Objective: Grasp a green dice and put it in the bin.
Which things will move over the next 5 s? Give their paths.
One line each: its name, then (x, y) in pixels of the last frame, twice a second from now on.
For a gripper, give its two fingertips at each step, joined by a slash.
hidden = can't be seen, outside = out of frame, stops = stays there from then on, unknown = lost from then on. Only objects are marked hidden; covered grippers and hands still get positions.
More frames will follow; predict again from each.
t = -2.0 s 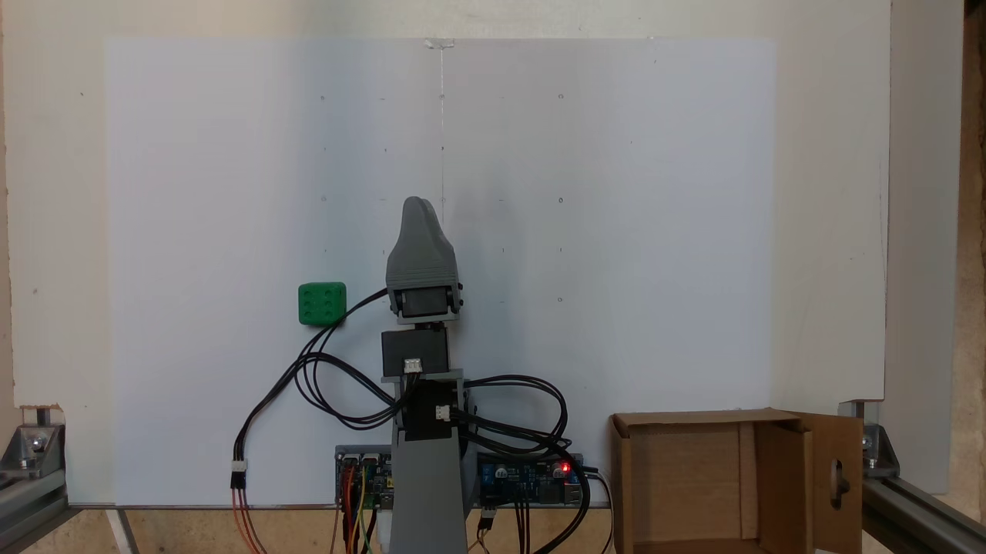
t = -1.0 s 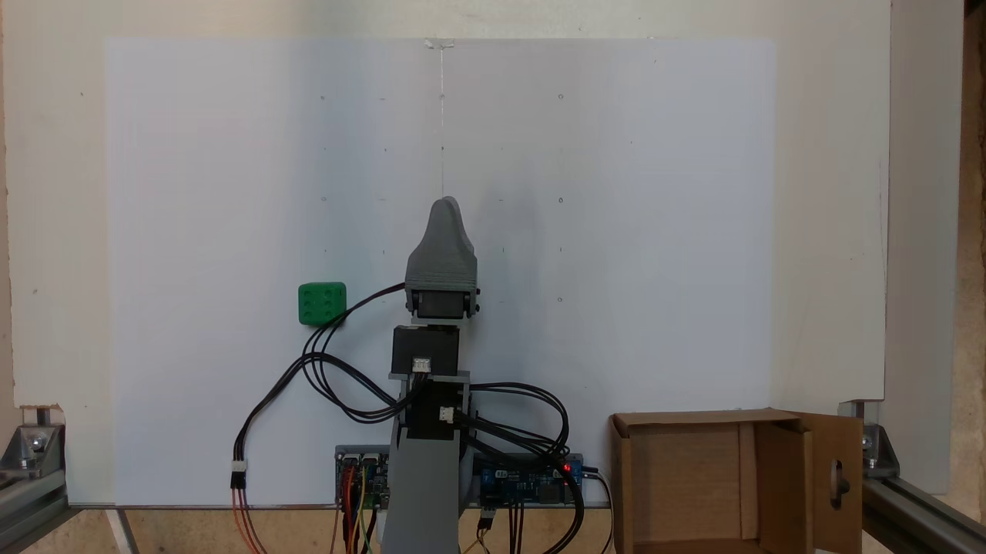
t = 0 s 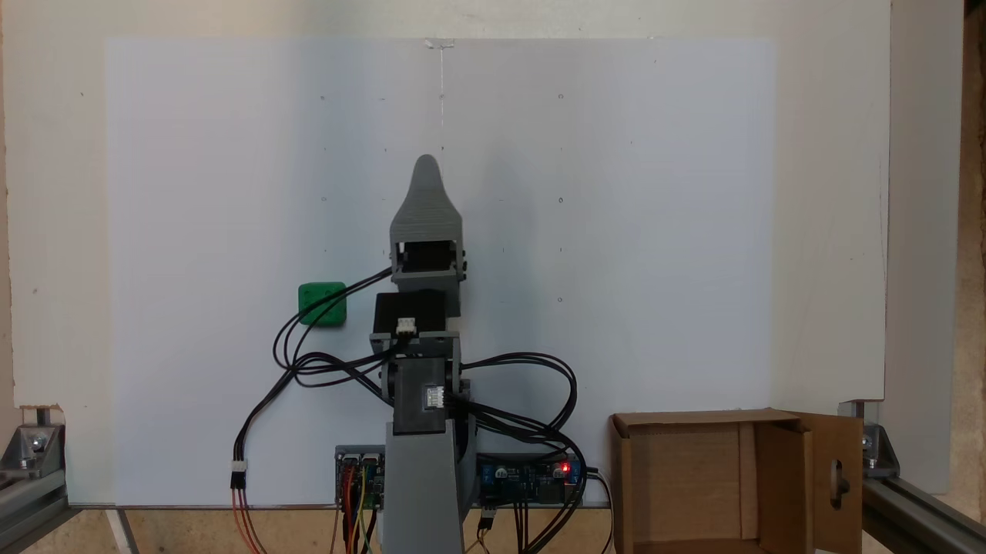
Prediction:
grey robot gripper: (425, 155)/(428, 165) (392, 238)/(397, 264) (376, 277)/(384, 312) (341, 266)/(353, 310) (323, 259)/(337, 309) (316, 253)/(330, 308) (310, 249)/(324, 308) (309, 247)/(323, 308) (313, 248)/(324, 312) (318, 255)/(324, 320) (315, 260)/(320, 326)

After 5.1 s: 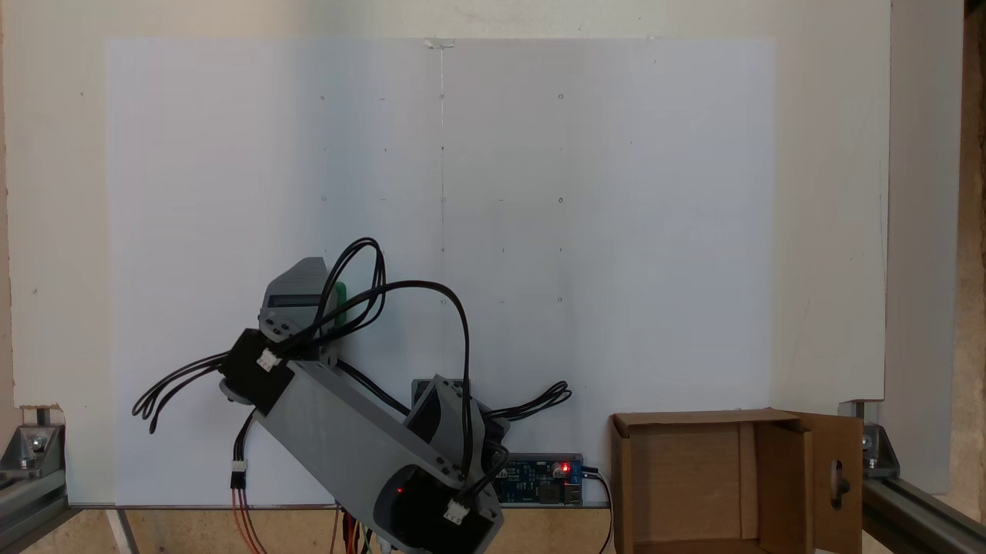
grey robot gripper: (314, 260)/(319, 326) (311, 256)/(316, 325) (316, 255)/(319, 325) (322, 257)/(323, 326) (323, 258)/(324, 326) (324, 266)/(323, 328) (324, 274)/(322, 329) (324, 281)/(322, 328) (325, 278)/(322, 325) (327, 272)/(321, 320) (363, 259)/(349, 307)

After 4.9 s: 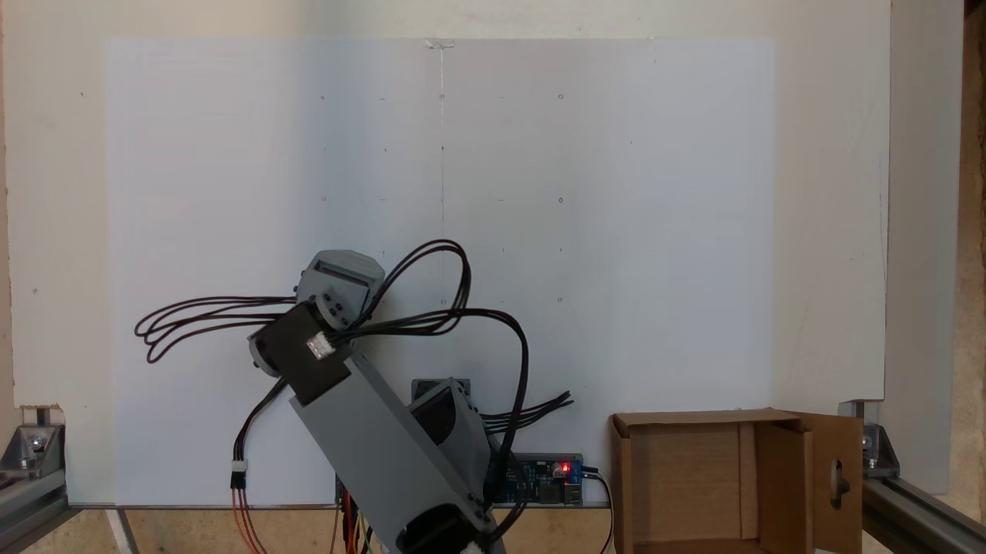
green dice: hidden hidden hidden (646, 373) (706, 471) (718, 452) hidden (718, 452) stops
grey robot gripper: (351, 260)/(337, 308) (440, 255)/(423, 300) (562, 289)/(531, 324) (672, 368)/(626, 388) (730, 475)/(681, 480) (775, 485)/(715, 491) (884, 432)/(809, 445) (673, 205)/(651, 222) (472, 155)/(473, 166) (425, 158)/(430, 166) (435, 178)/(444, 179)

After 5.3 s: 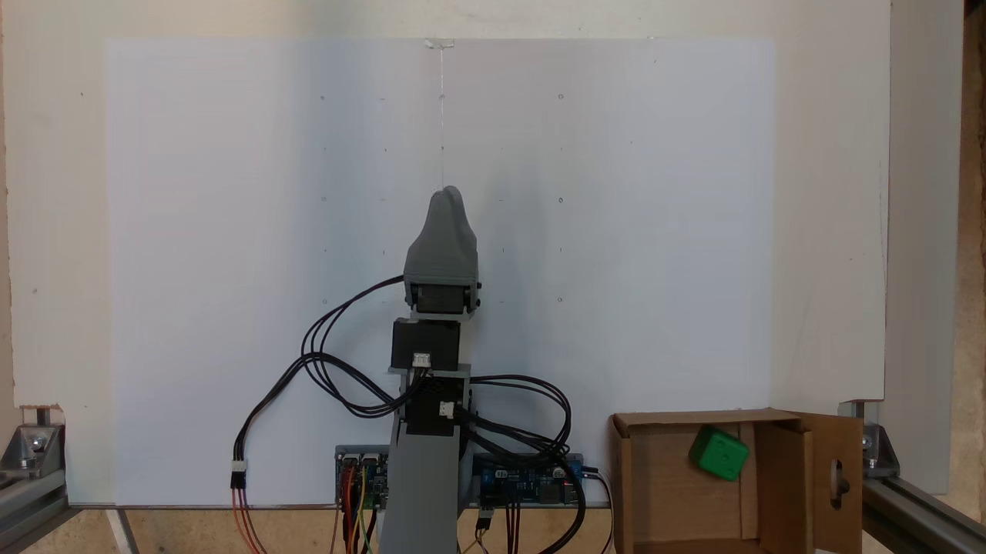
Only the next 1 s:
grey robot gripper: (441, 191)/(451, 188) (431, 212)/(445, 193) (430, 214)/(444, 192)

